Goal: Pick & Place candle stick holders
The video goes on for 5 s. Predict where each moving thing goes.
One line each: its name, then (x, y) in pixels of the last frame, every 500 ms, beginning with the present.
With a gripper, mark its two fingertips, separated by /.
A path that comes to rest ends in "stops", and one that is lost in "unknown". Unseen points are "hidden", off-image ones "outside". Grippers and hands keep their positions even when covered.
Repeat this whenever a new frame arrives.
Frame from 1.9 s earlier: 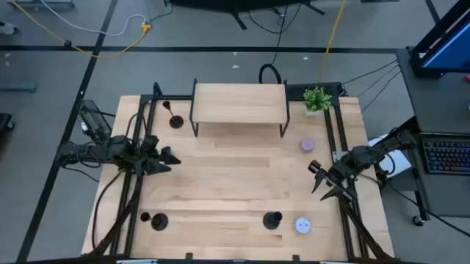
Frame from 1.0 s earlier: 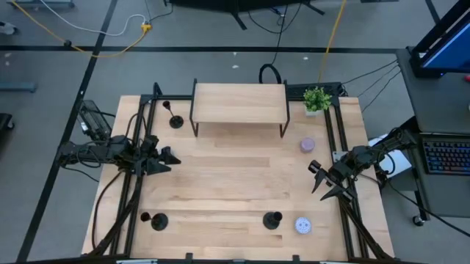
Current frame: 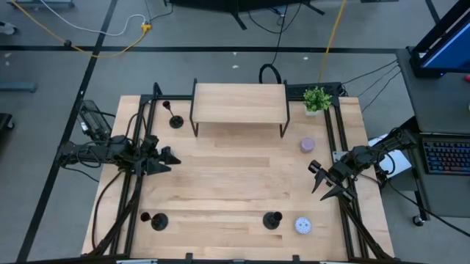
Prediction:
robot's left gripper: (181, 163)/(171, 170) (181, 162)/(171, 171) (178, 143)/(170, 154) (185, 136)/(185, 148) (175, 140)/(185, 147) (162, 144)/(176, 148) (159, 140)/(175, 148) (154, 143)/(171, 149) (154, 146)/(172, 148) (155, 148)/(172, 149) (159, 152)/(175, 152)
robot's right gripper: (319, 200)/(312, 194) (316, 197)/(310, 191) (312, 192)/(306, 185) stops

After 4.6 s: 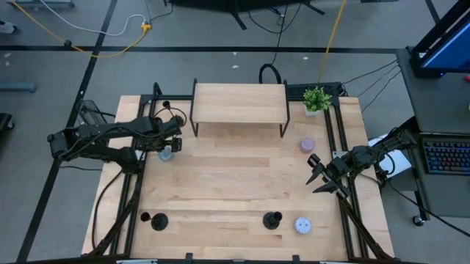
light blue candle: (166, 154) (166, 154) (166, 154) (166, 154) (165, 154) (163, 161) (150, 210) stops
robot's left gripper: (156, 151)/(173, 151) (158, 153)/(175, 153) (159, 154)/(175, 155) (159, 152)/(175, 154) (156, 154)/(172, 155) (159, 154)/(170, 155) (161, 155)/(169, 156) (166, 166)/(176, 168) (150, 181)/(160, 184) (139, 197)/(149, 199) (133, 211)/(144, 211)

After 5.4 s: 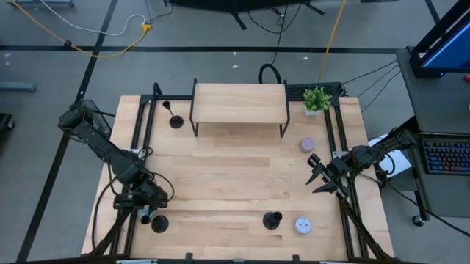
robot's left gripper: (136, 216)/(147, 216) (135, 219)/(145, 219) (136, 223)/(146, 224) (143, 214)/(153, 213) (153, 198)/(162, 196) (155, 187)/(164, 185) (157, 191)/(167, 190) (145, 178)/(156, 177) (147, 176)/(159, 174) (147, 174)/(165, 170) (145, 173)/(163, 168)

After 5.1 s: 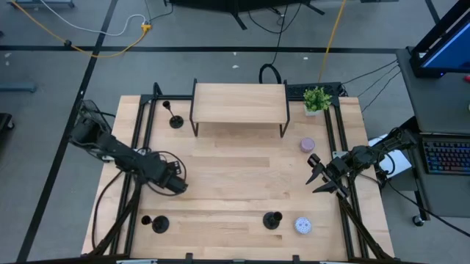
robot's left gripper: (147, 174)/(165, 169) (152, 173)/(169, 168) (157, 171)/(174, 166) (156, 175)/(173, 171) (160, 174)/(173, 171) (162, 174)/(176, 171) (167, 174)/(180, 171) (176, 174)/(187, 172) (182, 178)/(191, 178) (185, 192)/(193, 196) (183, 196)/(191, 201)

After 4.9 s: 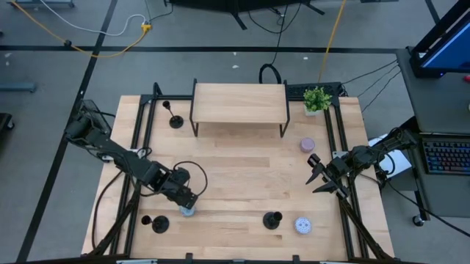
robot's left gripper: (183, 196)/(191, 201) (184, 200)/(197, 208) (181, 203)/(194, 210) (181, 206)/(194, 214) (185, 208)/(198, 214) stops

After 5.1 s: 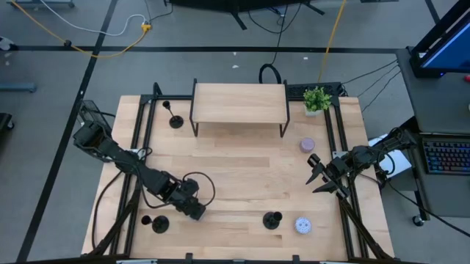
robot's left gripper: (189, 206)/(202, 214) (190, 211)/(204, 219) (183, 204)/(197, 214) (183, 204)/(196, 214) (184, 204)/(195, 213) (185, 203)/(196, 212) (185, 203)/(196, 211) (183, 203)/(193, 213) (183, 204)/(192, 216) (176, 206)/(186, 220) (176, 206)/(184, 221)

